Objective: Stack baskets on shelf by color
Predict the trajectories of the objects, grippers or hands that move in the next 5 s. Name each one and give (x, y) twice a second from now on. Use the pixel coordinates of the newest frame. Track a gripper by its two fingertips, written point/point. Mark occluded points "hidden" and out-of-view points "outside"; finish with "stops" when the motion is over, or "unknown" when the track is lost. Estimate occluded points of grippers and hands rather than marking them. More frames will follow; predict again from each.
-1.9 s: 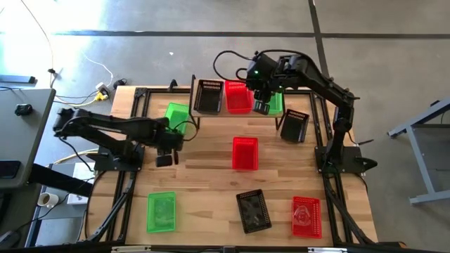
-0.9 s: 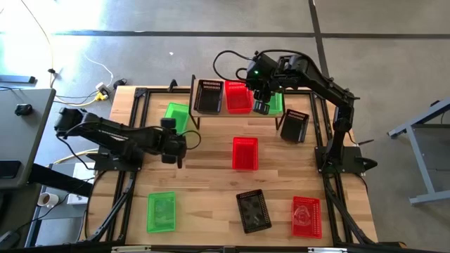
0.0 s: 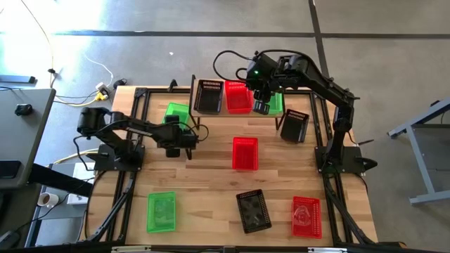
green plastic basket: (176, 118) (174, 122) (171, 126) (175, 131) (183, 139) (187, 135) (190, 129) (191, 124) (192, 121) (194, 118) (195, 115)
robot's left gripper: (174, 131)/(174, 136) (175, 138)/(175, 138) (174, 144)/(174, 144) (178, 152)/(178, 152) (178, 160)/(178, 160) (182, 154)/(182, 154) (187, 145)/(187, 145) (190, 140)/(190, 140) (191, 135)/(191, 135) stops
robot's right gripper: (254, 95)/(256, 91) (254, 95)/(256, 91) (253, 96)/(254, 92) (246, 107)/(247, 103) (233, 121)/(235, 118) (231, 132)/(234, 129) (219, 134)/(222, 131) (211, 130)/(216, 127) (205, 122)/(212, 120) (204, 119)/(211, 118) (206, 118)/(207, 118)

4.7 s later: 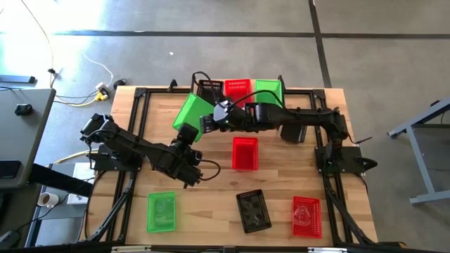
green plastic basket: (194, 117) (196, 114) (197, 111) (203, 106) (230, 92) (256, 79) (272, 81) (270, 84) (269, 86) stops
robot's left gripper: (191, 133)/(191, 133) (192, 134)/(191, 136) (195, 131)/(194, 138) (196, 134)/(194, 141) (195, 134)/(195, 142) (192, 123)/(195, 131) (189, 117)/(193, 125) (189, 116)/(192, 124) (189, 120)/(191, 129) stops
robot's right gripper: (205, 119)/(209, 119) (207, 117)/(207, 117) (209, 112)/(209, 112) (211, 104)/(211, 104) (231, 88)/(231, 88) (267, 75)/(267, 75) (284, 79)/(284, 79) (280, 84)/(280, 84) stops

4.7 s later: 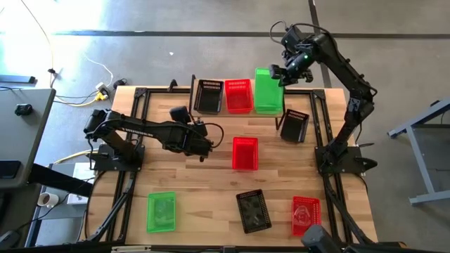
green plastic basket: (269, 87) (269, 88) (270, 91) (272, 94) (273, 98) (273, 104) (273, 105) (272, 106) (271, 113) (271, 138) (274, 147)
green plastic basket: (269, 97) (269, 97) (269, 99) (270, 100) (270, 103) (271, 106) (272, 107) (272, 107) (271, 115) (271, 140) (274, 148)
robot's right gripper: (279, 87)/(279, 87) (279, 87)/(279, 87) (285, 85)/(285, 85) (284, 95)/(284, 95) (283, 95)/(283, 95) (283, 100)/(283, 100) (283, 101)/(283, 101) (281, 101)/(281, 101) (280, 101)/(283, 101) (278, 94)/(283, 93) (279, 106)/(283, 104)

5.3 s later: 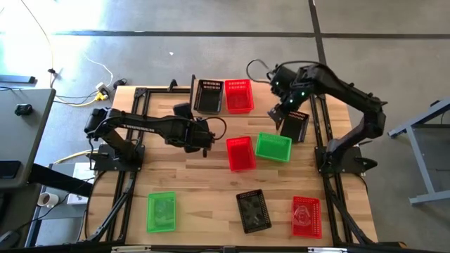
green plastic basket: (274, 147) (274, 147) (274, 147) (274, 147) (274, 147) (274, 147) (274, 146) (271, 143) (269, 134) (275, 103) (281, 76)
green plastic basket: (274, 148) (274, 148) (274, 148) (274, 148) (274, 148) (274, 148) (274, 147) (271, 144) (269, 134) (275, 104) (281, 77)
robot's right gripper: (277, 117)/(281, 114) (275, 129)/(279, 125) (279, 147)/(283, 143) (289, 156)/(291, 151) (279, 161)/(280, 156) (280, 164)/(281, 159) (280, 162)/(280, 162) (274, 159)/(274, 159) (271, 154)/(271, 154) (269, 130)/(269, 130) (272, 84)/(272, 84)

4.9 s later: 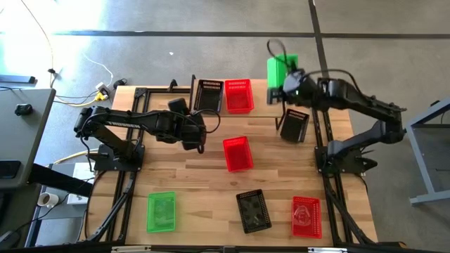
green plastic basket: (283, 74) (274, 84) (269, 92) (269, 95) stops
green plastic basket: (283, 75) (274, 85) (269, 93) (269, 96) stops
robot's left gripper: (191, 114)/(194, 123) (191, 114)/(194, 124) (191, 114)/(194, 124) (191, 116)/(194, 125) (192, 116)/(194, 126) (192, 116)/(194, 126) (193, 132)/(194, 141) (191, 152)/(192, 161) (184, 171)/(185, 181) (178, 180)/(180, 190) (176, 183)/(178, 194)
robot's right gripper: (274, 91)/(274, 91) (266, 93)/(266, 93) (260, 105)/(260, 105) (259, 106)/(259, 106) (257, 104)/(261, 105) (259, 101)/(264, 101) (253, 129)/(257, 127) (255, 154)/(257, 149) (252, 167)/(253, 159) (246, 174)/(245, 167) (244, 171)/(244, 165)

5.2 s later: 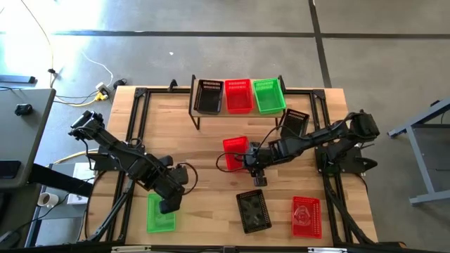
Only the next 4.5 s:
red plastic basket: (238, 154) (236, 156) (235, 159) (226, 158) (222, 131) (232, 94) (241, 77) (240, 84) (239, 89) (238, 91)
robot's left gripper: (176, 184)/(178, 194) (176, 183)/(178, 194) (176, 183)/(178, 194) (180, 178)/(182, 189) (190, 155)/(193, 165) (193, 136)/(195, 146) (194, 128)/(197, 137) (193, 124)/(197, 133) stops
robot's right gripper: (246, 172)/(245, 165) (246, 172)/(245, 167) (243, 173)/(243, 173) (235, 174)/(235, 174) (231, 146)/(231, 146) (237, 111)/(237, 111) (248, 96)/(248, 96) (248, 101)/(248, 101) (246, 105)/(246, 105) (246, 106)/(246, 106)

